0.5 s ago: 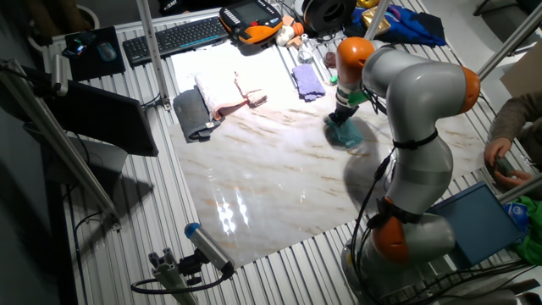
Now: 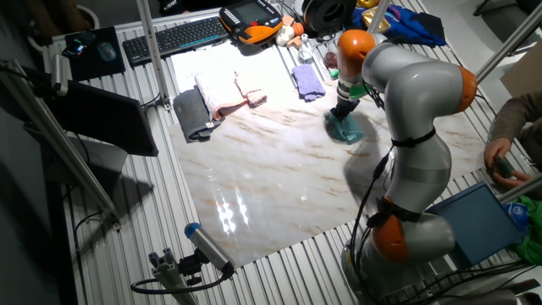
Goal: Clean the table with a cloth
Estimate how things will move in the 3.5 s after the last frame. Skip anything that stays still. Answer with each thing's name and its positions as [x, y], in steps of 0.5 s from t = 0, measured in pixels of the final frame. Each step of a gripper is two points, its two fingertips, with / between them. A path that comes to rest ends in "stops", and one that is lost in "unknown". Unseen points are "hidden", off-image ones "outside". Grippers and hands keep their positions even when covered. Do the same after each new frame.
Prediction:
teal cloth: [345, 128] [343, 130] [342, 131] [340, 133] [329, 137] [318, 140] [309, 141] [307, 141]
gripper: [339, 120]/[341, 119] [340, 119]/[343, 118] [339, 121]/[342, 120] [333, 126]/[335, 125] [323, 130]/[326, 130] [314, 131]/[316, 131] [304, 131]/[308, 131] [298, 130]/[311, 130]

